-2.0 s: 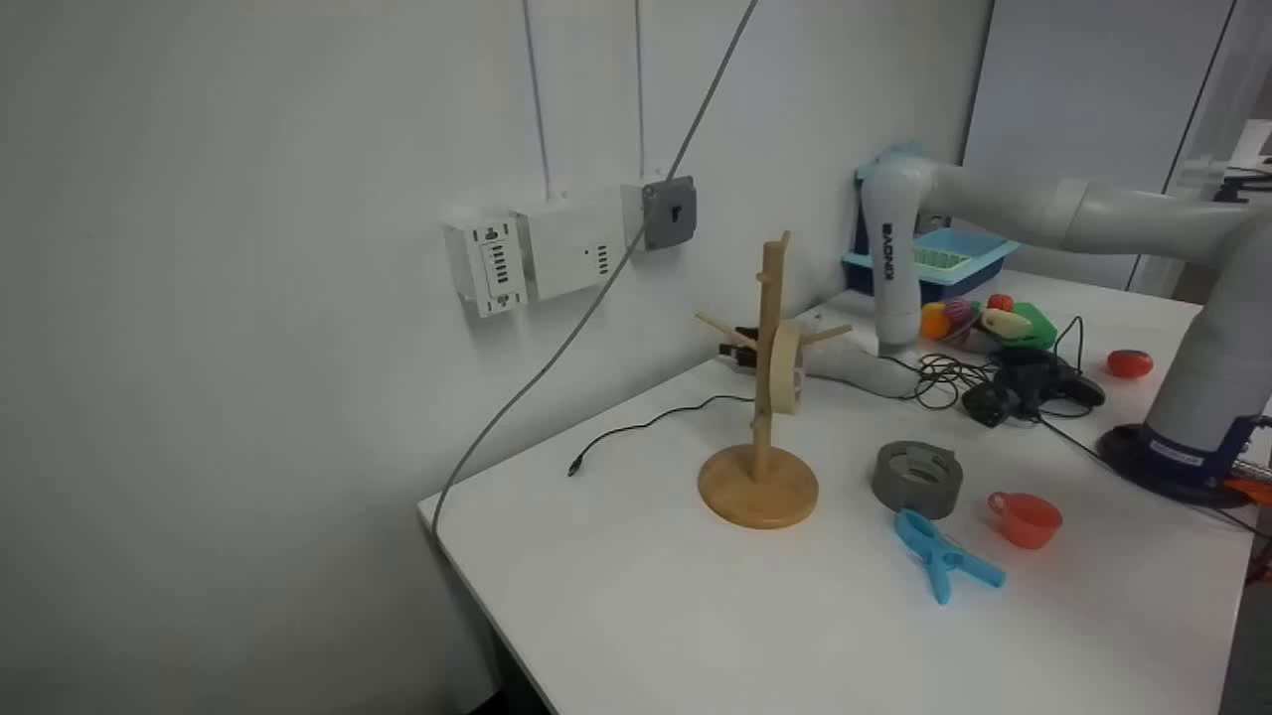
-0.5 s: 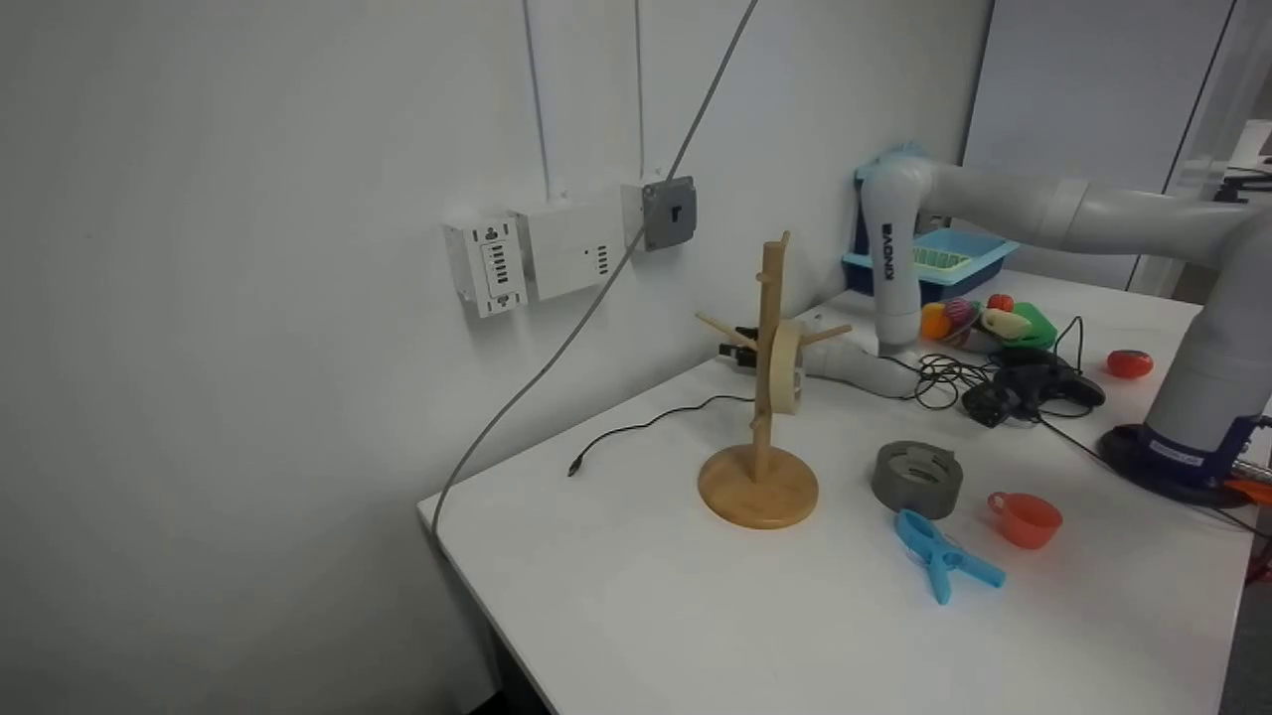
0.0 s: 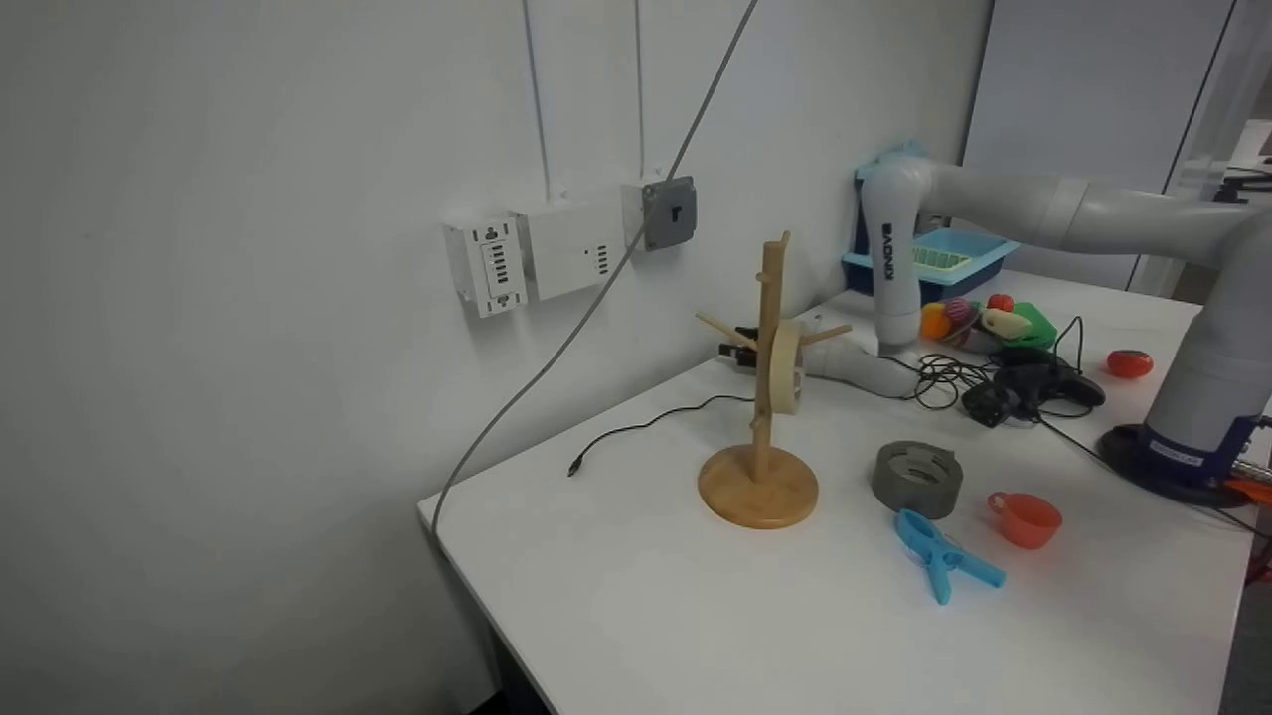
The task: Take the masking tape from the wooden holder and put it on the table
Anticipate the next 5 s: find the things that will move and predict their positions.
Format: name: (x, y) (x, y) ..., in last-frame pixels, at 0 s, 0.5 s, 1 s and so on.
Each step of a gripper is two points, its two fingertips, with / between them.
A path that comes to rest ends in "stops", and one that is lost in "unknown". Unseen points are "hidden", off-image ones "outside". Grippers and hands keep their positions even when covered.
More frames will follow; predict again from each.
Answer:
gripper: outside outside outside outside outside outside (1209, 312)/(1138, 343) (1057, 312)/(982, 324) (1039, 310)/(964, 321) (1007, 344)/(935, 357) (951, 364)/(885, 379)

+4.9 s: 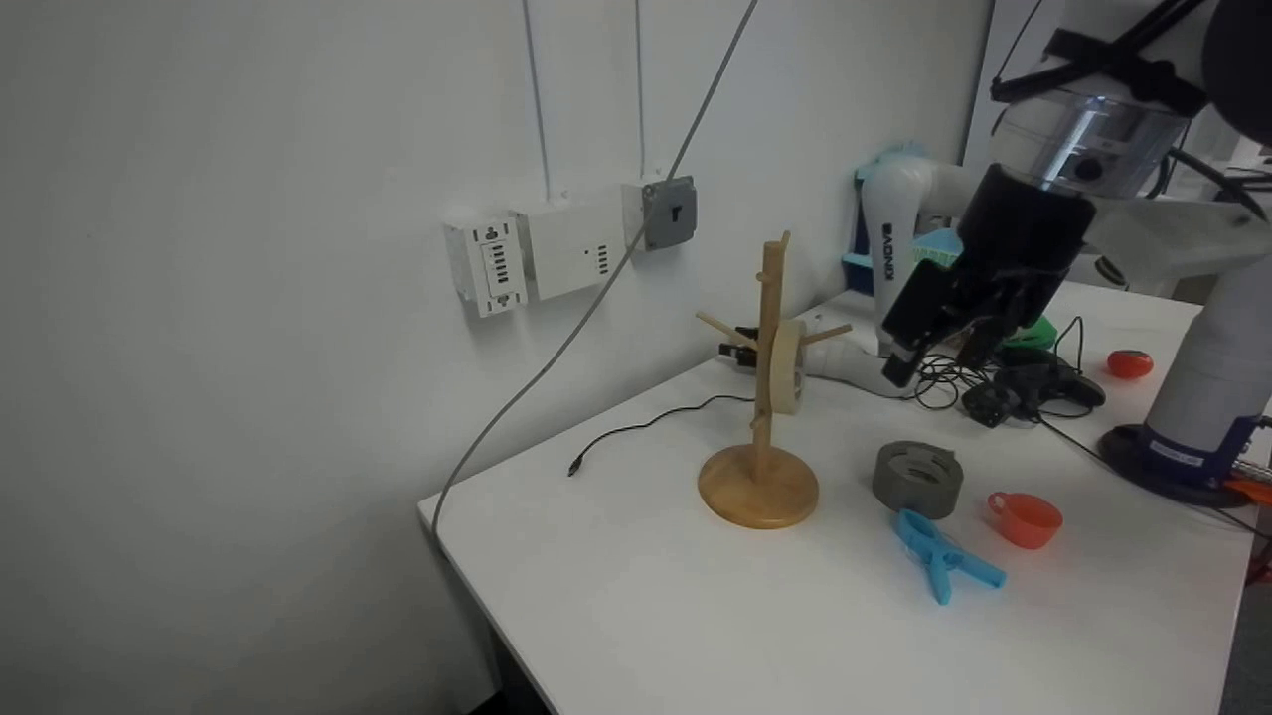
gripper: (965, 364)/(896, 378) (931, 355)/(865, 370) (929, 365)/(863, 381) (890, 386)/(827, 405) (851, 371)/(792, 390) (817, 377)/(760, 398) (805, 375)/(749, 396) (799, 374)/(749, 391) (780, 378)/(756, 386) (774, 380)/(757, 385) (785, 375)/(767, 380)

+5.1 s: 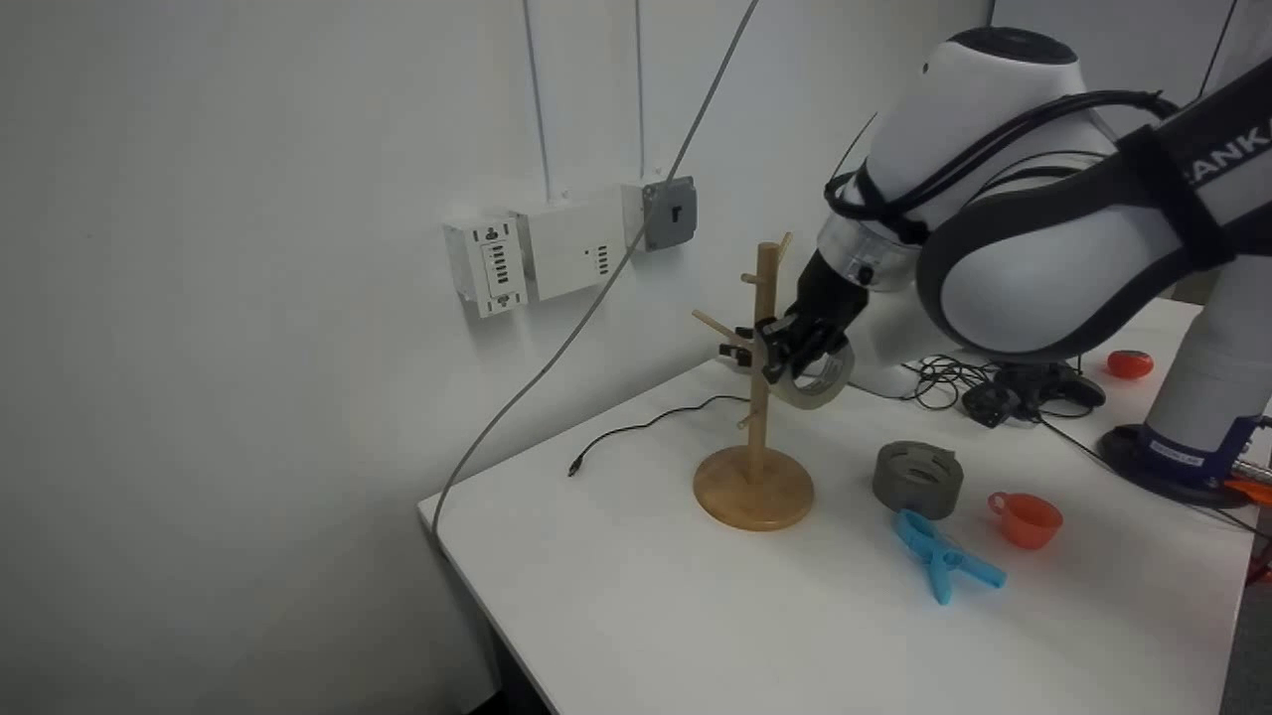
beige masking tape roll: (809, 365) (823, 352) (848, 360) (892, 402) (926, 466) (906, 529) (885, 566) (894, 596) (916, 627) (921, 642) (912, 648)
gripper: (787, 372)/(769, 377) (794, 356)/(775, 360) (818, 349)/(799, 353) (864, 384)/(845, 389) (903, 475)/(884, 483) (882, 537)/(863, 548) (853, 575)/(834, 587) (868, 612)/(851, 625) (893, 637)/(876, 651) (916, 650)/(895, 670) (931, 623)/(880, 670)

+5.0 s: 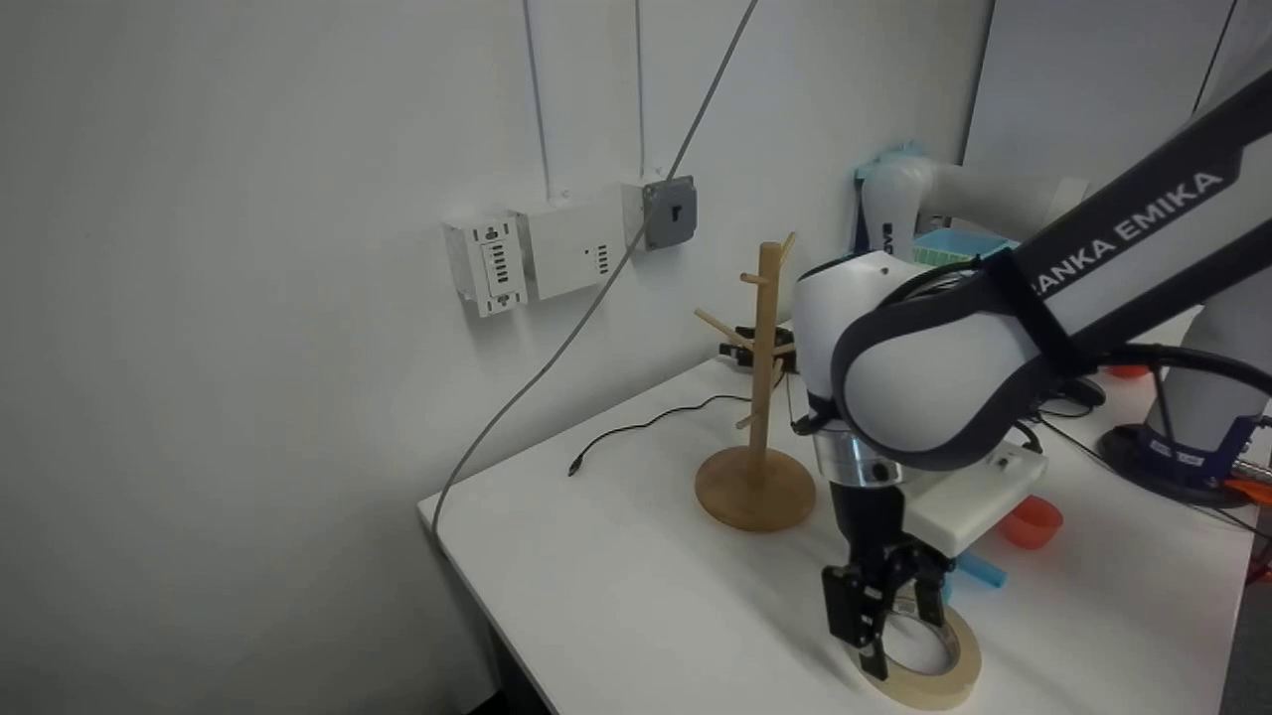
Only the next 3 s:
gripper: (931, 623)/(880, 670) (931, 582)/(876, 626) (944, 511)/(886, 547) (954, 452)/(895, 481) (956, 394)/(897, 418) (980, 359)/(921, 378) (993, 357)/(934, 375)

